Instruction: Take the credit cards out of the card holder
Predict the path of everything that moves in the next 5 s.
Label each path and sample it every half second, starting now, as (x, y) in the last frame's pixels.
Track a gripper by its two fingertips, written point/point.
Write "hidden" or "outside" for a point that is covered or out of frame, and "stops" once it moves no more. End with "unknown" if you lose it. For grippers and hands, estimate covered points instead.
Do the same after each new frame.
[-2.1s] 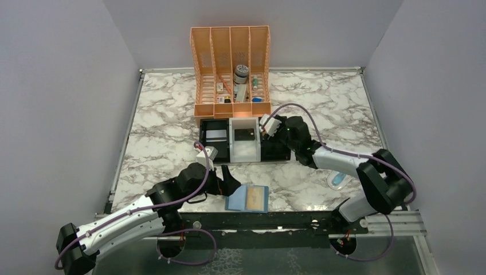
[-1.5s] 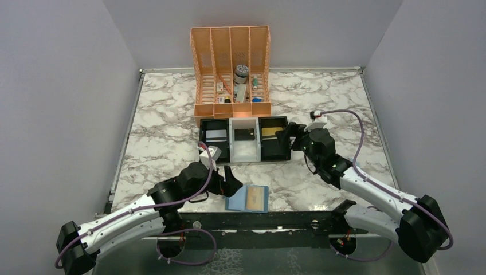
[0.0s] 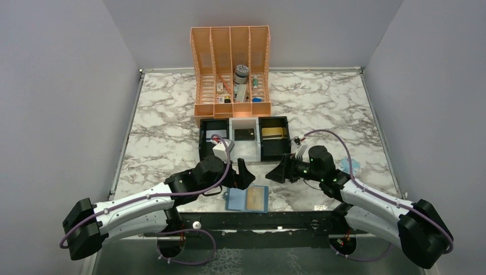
blue card holder: (247, 198) (247, 198) (247, 198) (244, 197) (243, 197) (248, 196) (257, 194) (261, 195) stops
robot's left gripper: (237, 172)/(254, 176) (238, 179)/(250, 181) (230, 179)/(243, 181) (222, 186)/(237, 187) (225, 191)/(231, 192) (227, 192)/(230, 193) (237, 190)/(238, 190) (239, 190)/(243, 190) (237, 185)/(246, 184) (249, 190)/(256, 191) (247, 195)/(250, 196)
robot's right gripper: (266, 175)/(274, 174) (268, 178)/(273, 177) (259, 196)/(264, 195) (255, 197)/(260, 196) (252, 195)/(257, 194) (255, 191)/(258, 191) (255, 187)/(259, 187) (246, 189)/(252, 188) (258, 189)/(264, 188) (259, 191)/(263, 191) (259, 192)/(261, 192)

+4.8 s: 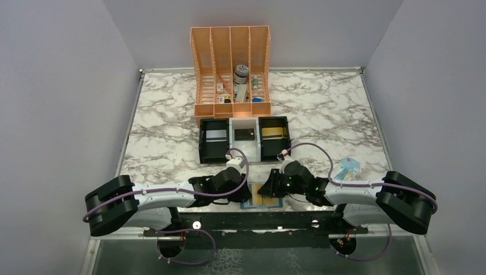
gold card with black stripe: (255, 195) (255, 195) (255, 195) (256, 194) (256, 194) (255, 194) (256, 194) (257, 193) (260, 188) (270, 169) (283, 139)
robot's left gripper: (247, 194)/(251, 195) (247, 195)/(249, 196) (247, 195)/(249, 196) (247, 195)/(248, 195) (246, 195)/(248, 195) (247, 195)/(248, 195) (247, 195)/(248, 195) (249, 195)/(250, 195) (249, 194)/(250, 195) (243, 192)/(247, 193) (232, 175)/(251, 179)
robot's right gripper: (258, 191)/(262, 191) (258, 192)/(260, 192) (258, 192)/(259, 192) (256, 192)/(257, 192) (258, 193)/(260, 193) (255, 195)/(257, 195) (259, 193)/(260, 193) (258, 193)/(260, 193) (259, 191)/(259, 191) (270, 175)/(270, 175) (281, 142)/(283, 142)

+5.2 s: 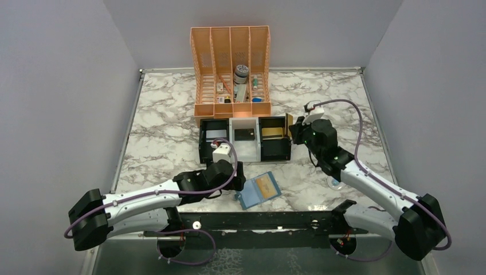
gold card with black stripe: (289, 126) (276, 131) hidden hidden hidden hidden (273, 133) stops
robot's left gripper: (226, 175)/(245, 178) (222, 176)/(241, 179) (221, 176)/(240, 179) (220, 175)/(239, 178) (218, 177)/(237, 180) (217, 177)/(236, 180) (221, 179)/(239, 182) (239, 184)/(254, 187) (249, 187)/(262, 188) (254, 187)/(265, 189) (255, 188)/(263, 189)
robot's right gripper: (289, 127)/(290, 127) (281, 130)/(282, 129) (275, 130)/(276, 129) (271, 128)/(272, 127) (271, 131)/(272, 127) (271, 137)/(273, 126) (270, 133)/(275, 120) (269, 152)/(285, 143) (272, 175)/(277, 173) (272, 186)/(275, 185) (271, 187)/(273, 187)

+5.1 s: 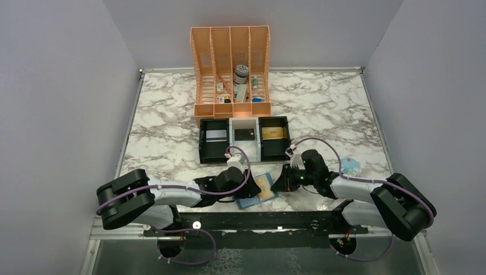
gold credit card: (264, 188) (263, 189) (263, 190) (263, 191) (263, 191) (262, 191) (260, 192) (259, 192) (258, 192) stops
robot's left gripper: (253, 189)/(260, 189) (256, 188)/(261, 188) (257, 189)/(258, 189) (258, 189)/(258, 189) (256, 190)/(258, 190) (257, 190)/(257, 190) (254, 191)/(254, 191) (253, 191)/(254, 191) (253, 192)/(254, 191) (253, 192)/(253, 192) (249, 192)/(250, 192)

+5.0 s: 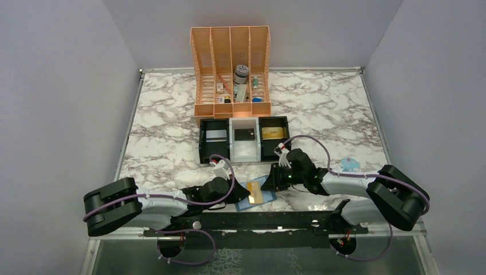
gold credit card: (254, 192) (254, 192) (254, 192) (253, 191) (246, 187) (248, 180) (252, 177) (253, 178) (254, 178) (256, 178) (259, 174)
robot's left gripper: (249, 192)/(250, 192) (249, 192)/(249, 192) (249, 191)/(251, 191) (254, 191)/(254, 191) (244, 185)/(244, 185) (247, 177)/(247, 177) (250, 179)/(250, 179) (252, 177)/(252, 177) (252, 177)/(252, 177) (253, 178)/(253, 178) (246, 179)/(250, 181)
robot's right gripper: (262, 187)/(265, 187) (258, 188)/(260, 187) (258, 189)/(261, 188) (258, 188)/(262, 187) (262, 179)/(268, 177) (263, 171)/(273, 167) (260, 177)/(264, 174) (257, 179)/(257, 177) (256, 179)/(256, 178) (254, 179)/(254, 178) (258, 175)/(258, 174)

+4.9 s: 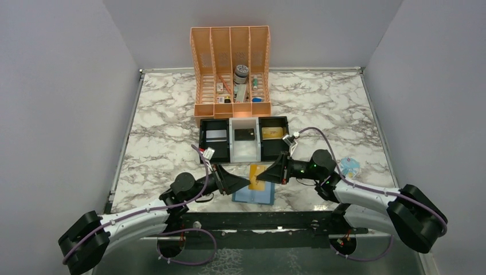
gold credit card: (257, 177) (266, 164) (278, 144) (278, 136) (273, 134) hidden hidden hidden hidden hidden (269, 134)
robot's left gripper: (247, 179)/(250, 180) (238, 174)/(250, 176) (225, 175)/(242, 175) (222, 176)/(239, 176) (220, 178)/(238, 179) (219, 179)/(237, 179) (218, 179)/(236, 180) (217, 179)/(234, 180) (216, 179)/(234, 180) (220, 182)/(237, 183) (228, 183)/(243, 185)
robot's right gripper: (257, 177)/(257, 177) (265, 164)/(266, 163) (282, 141)/(283, 141) (276, 134)/(277, 133) (277, 134)/(278, 133) (274, 128)/(275, 127) (272, 130)/(273, 128) (271, 134)/(272, 130) (272, 136)/(274, 130) (268, 137)/(273, 126) (262, 134)/(272, 128)

